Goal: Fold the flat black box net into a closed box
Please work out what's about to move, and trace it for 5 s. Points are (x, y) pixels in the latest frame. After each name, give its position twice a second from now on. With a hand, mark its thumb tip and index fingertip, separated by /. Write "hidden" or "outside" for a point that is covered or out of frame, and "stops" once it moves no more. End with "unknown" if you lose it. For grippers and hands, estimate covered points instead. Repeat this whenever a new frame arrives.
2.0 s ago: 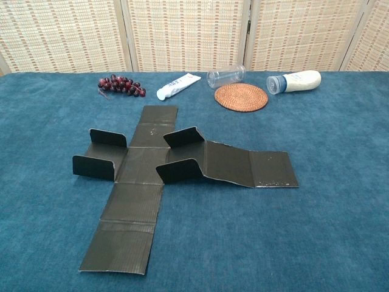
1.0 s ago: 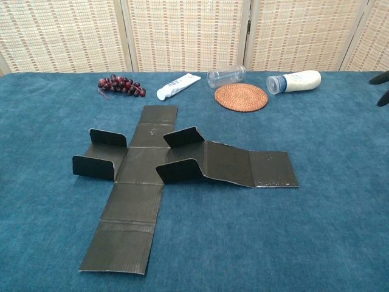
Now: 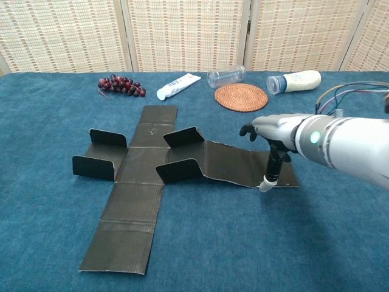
left robot hand: outside outside outside outside outside (56, 144)/(88, 89) (65, 153)/(99, 98) (73, 161)/(109, 106) (81, 165)/(119, 109) (94, 158)/(122, 99) (108, 154)/(125, 95)
right robot hand: (261, 190)/(240, 134) (244, 189)/(227, 137) (234, 190)/(218, 139) (223, 188)/(209, 140) (221, 185)/(207, 137) (222, 183)/(207, 136) (222, 184)/(206, 137) (222, 184)/(207, 137) (222, 183)/(207, 136) (222, 180)/(205, 133) (218, 170)/(188, 126)

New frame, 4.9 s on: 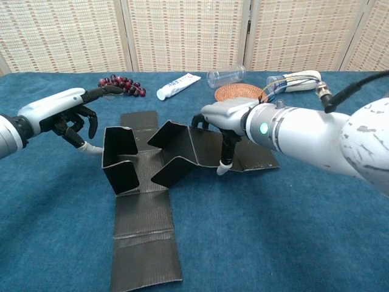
black cardboard box: (163, 179) (167, 177) (160, 177) (155, 175) (152, 174) (152, 177) (140, 168) (103, 118) (79, 70) (80, 63) (88, 66)
left robot hand: (106, 152)/(123, 92) (114, 161)/(131, 104) (114, 172)/(132, 118) (116, 181)/(132, 133) (118, 185)/(131, 139) (119, 186)/(132, 144) (107, 173)/(119, 137) (73, 119)/(84, 104) (49, 67)/(64, 62) (52, 57)/(67, 54) (67, 60)/(77, 59)
right robot hand: (219, 174)/(194, 128) (212, 154)/(166, 119) (201, 143)/(143, 120) (194, 138)/(133, 121) (191, 137)/(129, 121) (193, 140)/(133, 121) (187, 135)/(136, 85) (241, 113)/(208, 41) (269, 124)/(247, 38) (246, 155)/(221, 79) (191, 139)/(171, 87)

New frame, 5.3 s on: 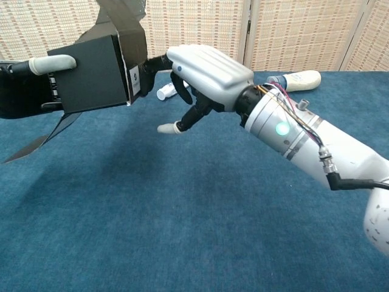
black cardboard box: (92, 67) (102, 70) (103, 76) (101, 83) (103, 83) (110, 98) (115, 123) (126, 138) (128, 148) (125, 155) (120, 155)
left robot hand: (76, 62)/(84, 62) (79, 70)/(88, 69) (82, 78)/(90, 75) (86, 89)/(91, 81) (87, 92)/(95, 77) (94, 107)/(107, 80) (101, 128)/(111, 96) (112, 157)/(123, 113) (114, 171)/(125, 125) (113, 180)/(122, 135) (108, 182)/(118, 138)
right robot hand: (157, 129)/(142, 91) (148, 115)/(136, 61) (140, 108)/(129, 58) (140, 107)/(129, 64) (148, 101)/(121, 52) (142, 100)/(97, 20) (147, 127)/(98, 60) (165, 150)/(116, 93) (168, 162)/(117, 112) (164, 169)/(111, 124) (152, 167)/(96, 118)

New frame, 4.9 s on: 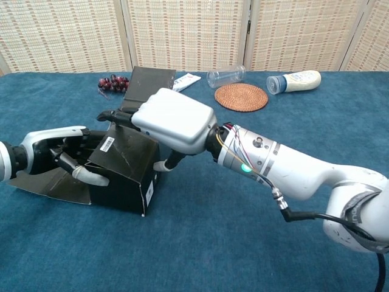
black cardboard box: (120, 155) (118, 155) (118, 155) (118, 156) (117, 155) (116, 151) (118, 158) (122, 160) (125, 156) (129, 154) (132, 154)
left robot hand: (109, 182)/(119, 138) (105, 183)/(117, 139) (103, 184)/(115, 139) (102, 184)/(115, 140) (101, 184)/(115, 139) (99, 184)/(114, 137) (98, 185)/(115, 137) (99, 185)/(116, 138) (100, 182)/(117, 138) (105, 180)/(121, 136) (102, 173)/(120, 125)
right robot hand: (153, 167)/(97, 119) (149, 166)/(91, 116) (146, 170)/(104, 139) (143, 172)/(112, 154) (141, 173)/(116, 159) (141, 174)/(117, 160) (145, 178)/(121, 169) (147, 184)/(125, 173) (149, 184)/(127, 171) (160, 172)/(123, 144) (185, 163)/(141, 102)

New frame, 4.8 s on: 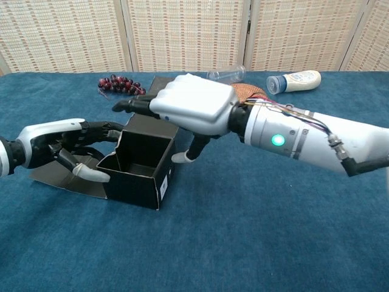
black cardboard box: (132, 155) (132, 154) (133, 153) (133, 153) (135, 141) (151, 103) (165, 78) (158, 77) (158, 71) (156, 72) (153, 74)
left robot hand: (109, 179)/(125, 136) (92, 164)/(112, 109) (78, 153)/(98, 98) (63, 144)/(83, 89) (42, 126)/(56, 72) (12, 93)/(11, 40) (30, 85)/(24, 30) (67, 62)/(57, 7) (73, 66)/(58, 7) (79, 56)/(61, 9) (90, 46)/(80, 2)
right robot hand: (172, 159)/(112, 109) (204, 169)/(185, 91) (177, 195)/(183, 133) (154, 200)/(171, 143) (147, 185)/(166, 132) (157, 131)/(185, 104) (182, 98)/(201, 98) (179, 104)/(198, 103) (179, 99)/(198, 96) (174, 102)/(194, 95) (172, 108)/(192, 95)

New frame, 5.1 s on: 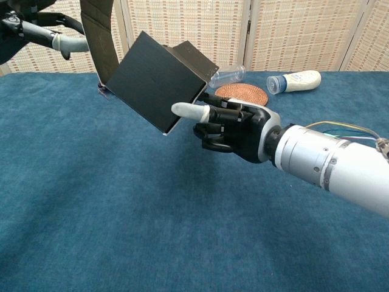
black cardboard box: (152, 74) (149, 83) (150, 87) (149, 95) (148, 103) (147, 111) (146, 123) (148, 127) (149, 127) (150, 129) (155, 139)
left robot hand: (92, 44)/(85, 0) (100, 53)/(112, 10) (110, 60)/(141, 16) (118, 73)/(158, 31) (112, 86)/(164, 34) (110, 90)/(164, 43) (111, 96)/(164, 51) (113, 112)/(166, 74) (114, 123)/(161, 100) (114, 131)/(151, 121) (119, 152)/(147, 142)
right robot hand: (171, 109)/(191, 95) (171, 118)/(191, 98) (172, 122)/(193, 99) (171, 128)/(191, 102) (171, 136)/(190, 106) (170, 143)/(188, 113) (168, 154)/(184, 120) (169, 156)/(183, 118) (170, 156)/(182, 115) (168, 152)/(181, 113) (173, 160)/(184, 120)

